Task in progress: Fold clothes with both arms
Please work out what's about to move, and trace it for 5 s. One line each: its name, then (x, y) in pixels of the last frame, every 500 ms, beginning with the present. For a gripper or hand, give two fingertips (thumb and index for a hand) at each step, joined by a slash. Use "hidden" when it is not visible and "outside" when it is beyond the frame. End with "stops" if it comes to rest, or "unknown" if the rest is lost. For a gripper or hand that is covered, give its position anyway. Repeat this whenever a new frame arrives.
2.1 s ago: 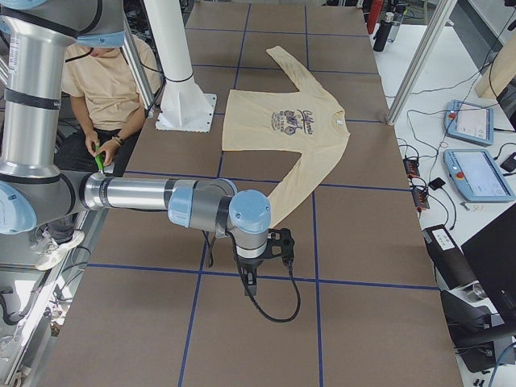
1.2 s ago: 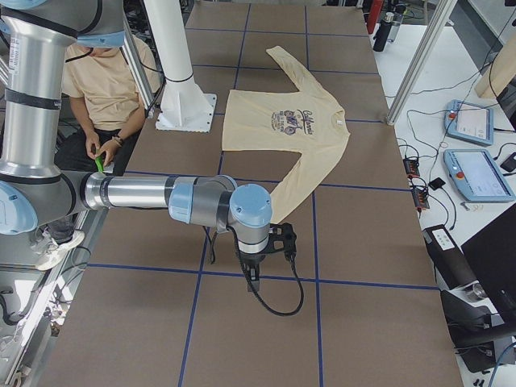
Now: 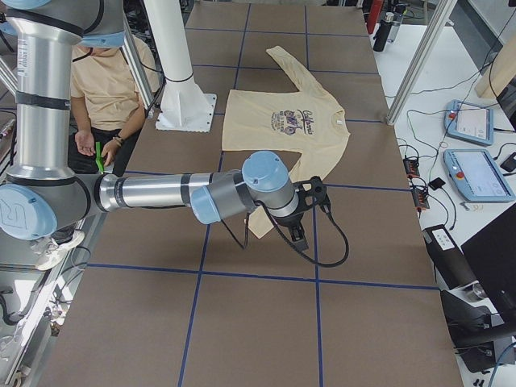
hand on the right: (102, 155)/(105, 166) (99, 154)/(103, 162) (97, 139)/(99, 145) (96, 96)/(92, 103) outside outside outside outside (99, 147)/(102, 156) (96, 142)/(97, 151) (91, 137)/(93, 146)
robot's right gripper: (295, 216)/(304, 244) (301, 193)/(312, 218) (286, 182)/(294, 203) (267, 197)/(271, 220) (260, 213)/(263, 232) (257, 223)/(261, 241) (258, 224)/(261, 239) (258, 225)/(261, 239) (260, 230)/(260, 234) (263, 222)/(263, 222) (286, 190)/(286, 191)

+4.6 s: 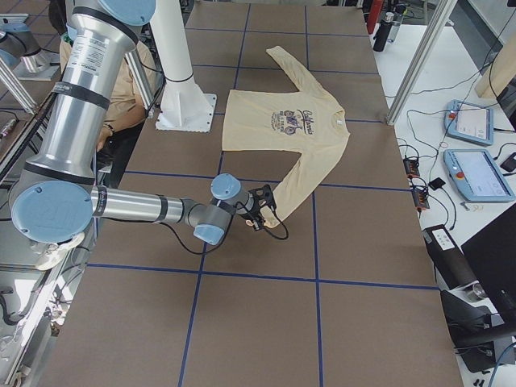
pale yellow long-sleeve shirt: (293, 131) (293, 127) (293, 123) (292, 120) (291, 117) stops
hand on the left: outside outside (95, 118)/(89, 125) (94, 120)/(88, 127) (94, 122)/(87, 130) (92, 123)/(86, 131) (90, 122)/(84, 129) (86, 117)/(80, 124) (83, 112)/(77, 118) stops
hand on the right: (96, 142)/(97, 151) (91, 136)/(93, 145) (86, 131)/(89, 140) (85, 132)/(89, 142) (84, 134)/(88, 144) (82, 136)/(86, 145) (79, 136)/(82, 145) (73, 130)/(76, 141) (68, 125)/(69, 137) stops
robot's left gripper: outside outside outside outside outside outside outside outside (307, 4)/(300, 11) (295, 22)/(291, 28) (288, 35)/(285, 41)
robot's right gripper: (264, 220)/(264, 220) (289, 185)/(289, 186) (314, 136)/(314, 136) (323, 98)/(323, 98) (321, 79)/(321, 79) (316, 74)/(316, 74) (315, 70)/(315, 76) (317, 63)/(318, 74) (321, 76)/(322, 89) (309, 106)/(313, 121) (295, 133)/(301, 151)

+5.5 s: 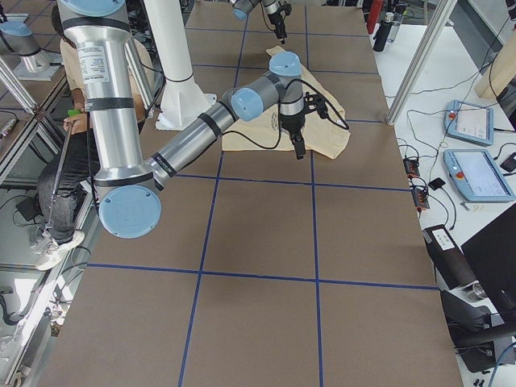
hand on the left: (84, 110)/(78, 115) (84, 110)/(79, 116) (85, 112)/(79, 117) (91, 131)/(86, 137) (96, 150)/(92, 157) stops
robot's left gripper: (285, 40)/(283, 46) (282, 45)/(280, 50) (281, 47)/(279, 52) (279, 48)/(277, 53) (279, 49)/(277, 53) (278, 51)/(278, 51) (280, 49)/(280, 49) (293, 54)/(293, 54) (310, 70)/(310, 70) (322, 85)/(322, 85) (321, 101)/(321, 101)

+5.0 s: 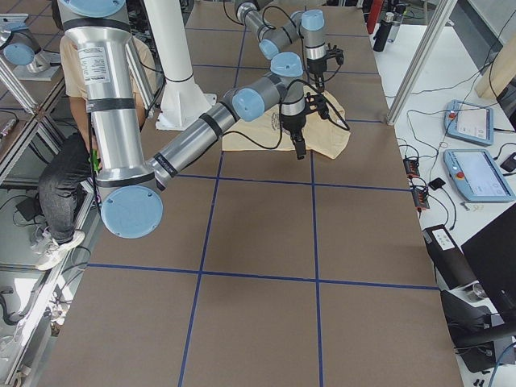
hand on the right: outside outside outside (98, 154)/(98, 167) (95, 155)/(96, 165) (96, 154)/(96, 164) (98, 153)/(98, 163) (100, 152)/(102, 163) (106, 147)/(109, 157) (111, 143)/(116, 151) (112, 141)/(118, 148)
robot's left gripper: (321, 100)/(321, 100) (319, 115)/(319, 115) (315, 120)/(319, 126) (308, 110)/(311, 118) (290, 84)/(289, 90) (271, 75)/(268, 82) (251, 83)/(248, 90) (238, 89)/(237, 95) (233, 91)/(232, 97) stops
robot's right gripper: (294, 140)/(301, 158) (294, 140)/(301, 158) (294, 140)/(300, 158) (292, 128)/(296, 146) (277, 112)/(277, 129) (251, 111)/(250, 126) (243, 114)/(241, 129) stops

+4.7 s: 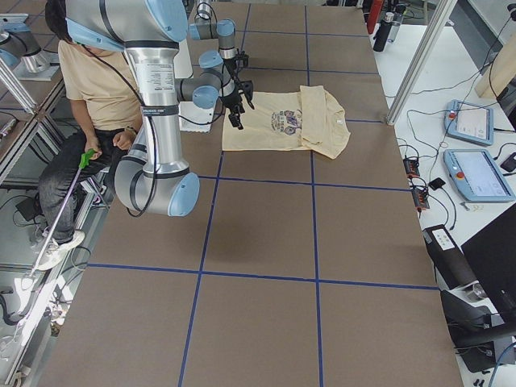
pale yellow long-sleeve shirt: (287, 122) (287, 122) (287, 121) (288, 121) (288, 121) (286, 120) (279, 117) (272, 114) (268, 113) (270, 116) (273, 119)
robot's left gripper: (232, 94)/(232, 95) (232, 92)/(232, 92) (232, 91)/(232, 91) (232, 91)/(232, 91) (232, 91)/(232, 91) (232, 91)/(231, 91) (231, 91)/(231, 91) (229, 80)/(229, 81) (215, 57)/(215, 57) (229, 61)/(229, 61) (260, 70)/(260, 70)
robot's right gripper: (243, 114)/(241, 129) (240, 121)/(239, 136) (234, 134)/(234, 148) (228, 139)/(227, 150) (226, 144)/(226, 152) (226, 147)/(226, 151) (226, 147)/(226, 148) (220, 128)/(220, 128) (200, 108)/(200, 108) (219, 113)/(219, 113) (258, 116)/(258, 116)

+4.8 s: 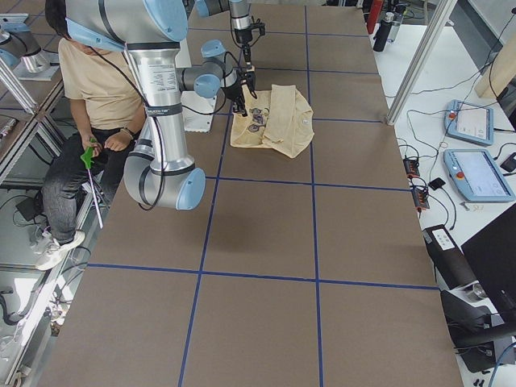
hand on the left: (100, 147)/(93, 155) (100, 147)/(94, 155) (100, 147)/(94, 155) (100, 147)/(94, 155) (100, 147)/(93, 155) (100, 147)/(93, 155) (98, 142)/(90, 150) (98, 139)/(90, 147) (100, 138)/(93, 146) stops
robot's left gripper: (251, 70)/(251, 71) (275, 65)/(275, 65) (291, 71)/(291, 71) (299, 80)/(299, 80) (302, 86)/(302, 86) (302, 83)/(303, 88) (294, 74)/(293, 82) (271, 81)/(269, 88) (260, 88)/(258, 95) (259, 92)/(257, 97) (258, 94)/(258, 96)
robot's right gripper: (246, 116)/(246, 116) (273, 113)/(273, 114) (285, 120)/(285, 121) (293, 128)/(292, 128) (297, 135)/(297, 136) (300, 130)/(300, 137) (298, 122)/(298, 135) stops

